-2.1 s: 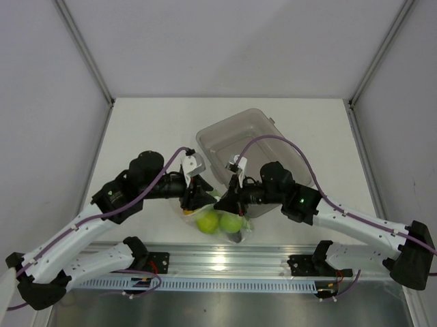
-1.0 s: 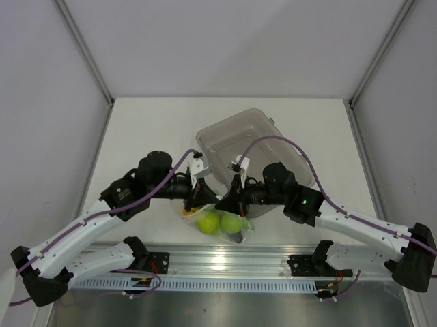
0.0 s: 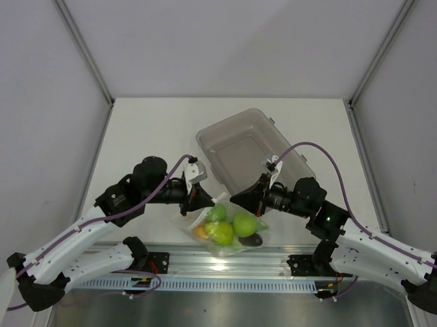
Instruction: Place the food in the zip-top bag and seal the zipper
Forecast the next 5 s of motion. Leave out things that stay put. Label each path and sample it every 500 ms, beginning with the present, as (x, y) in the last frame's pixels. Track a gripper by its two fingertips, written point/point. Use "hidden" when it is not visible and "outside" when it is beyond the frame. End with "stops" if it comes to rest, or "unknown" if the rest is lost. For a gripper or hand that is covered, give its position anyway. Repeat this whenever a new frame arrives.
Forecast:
clear zip-top bag: (221, 226) (223, 230) (224, 230) (223, 230) (223, 230) (225, 221) (199, 216) (197, 222) stops
yellow-green pear: (220, 232) (212, 232) (214, 234) (214, 235) (213, 234) (218, 227) (207, 220) (204, 228) (205, 232) (205, 232) (206, 229)
green apple: (244, 224) (238, 231) (240, 231) (240, 232) (239, 231) (243, 222) (218, 206) (221, 214) (226, 221) (224, 220) (225, 216)
orange fruit: (203, 230) (199, 227) (199, 230) (199, 230) (199, 229) (199, 222) (186, 228) stops
dark purple eggplant: (249, 239) (242, 248) (246, 247) (244, 248) (244, 248) (245, 239) (225, 215) (226, 226) (229, 233) (229, 232) (231, 227)
green and white leafy vegetable: (216, 215) (214, 217) (215, 219) (215, 219) (214, 218) (217, 211) (193, 211) (195, 216) (199, 219) (197, 218) (195, 215)
robot's left gripper: (214, 202)/(214, 202) (213, 203)/(213, 203) (215, 207)/(215, 207) (215, 208)/(215, 208) (215, 206)/(215, 206) (213, 200)/(213, 200) (196, 199)/(196, 199) (199, 209)/(199, 209) (201, 210)/(201, 210) (202, 211)/(202, 211) (200, 206)/(200, 206)
robot's right gripper: (230, 197)/(230, 197) (219, 207)/(229, 192) (222, 214)/(227, 202) (219, 212)/(220, 209) (218, 211)/(218, 211) (235, 202)/(235, 202) (238, 210)/(240, 207) (225, 200)/(234, 183) (214, 216)/(217, 199) (209, 217)/(211, 208) (210, 208)/(210, 208)

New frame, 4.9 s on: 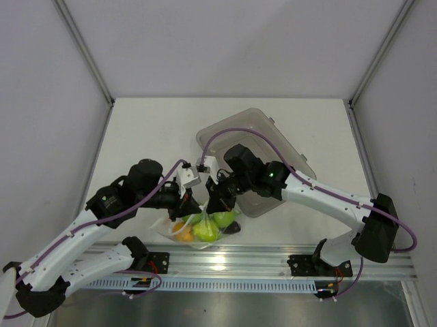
clear zip-top bag: (198, 225) (206, 216) (192, 223) (194, 227) (196, 231) (196, 230) (198, 224) (203, 220) (208, 218) (202, 214) (186, 206)
yellow-green pear: (206, 230) (211, 222) (206, 225) (207, 230) (208, 235) (209, 233) (209, 229) (213, 225) (218, 223) (212, 218) (195, 206)
green apple: (224, 217) (230, 210) (211, 212) (215, 219) (221, 222) (221, 219) (222, 216) (227, 211) (231, 209) (224, 205) (205, 195)
orange fruit: (183, 231) (189, 223) (181, 235) (183, 237) (184, 240) (185, 239) (185, 233) (189, 228) (193, 225) (187, 221) (172, 213)
dark purple eggplant: (230, 228) (233, 224) (220, 220) (223, 226) (227, 233) (228, 230) (228, 227) (231, 224) (234, 224) (227, 220) (210, 208)
green and white leafy vegetable: (194, 217) (202, 205) (193, 210) (195, 215) (197, 219) (197, 218) (198, 212) (201, 207) (204, 205) (197, 201) (179, 195)
robot's left gripper: (201, 209)/(201, 209) (196, 202)/(196, 202) (193, 211)/(193, 211) (195, 216)/(195, 216) (196, 216)/(196, 216) (196, 217)/(196, 217) (193, 212)/(193, 212) (191, 209)/(191, 209) (177, 212)/(177, 212) (163, 213)/(163, 213) (153, 198)/(156, 198)
robot's right gripper: (207, 211)/(207, 211) (222, 198)/(222, 198) (220, 206)/(227, 189) (209, 209)/(214, 190) (206, 215)/(207, 208) (206, 212)/(206, 212) (208, 208)/(208, 208) (221, 197)/(221, 197) (226, 196)/(226, 196) (225, 198)/(225, 198) (192, 183)/(192, 183)

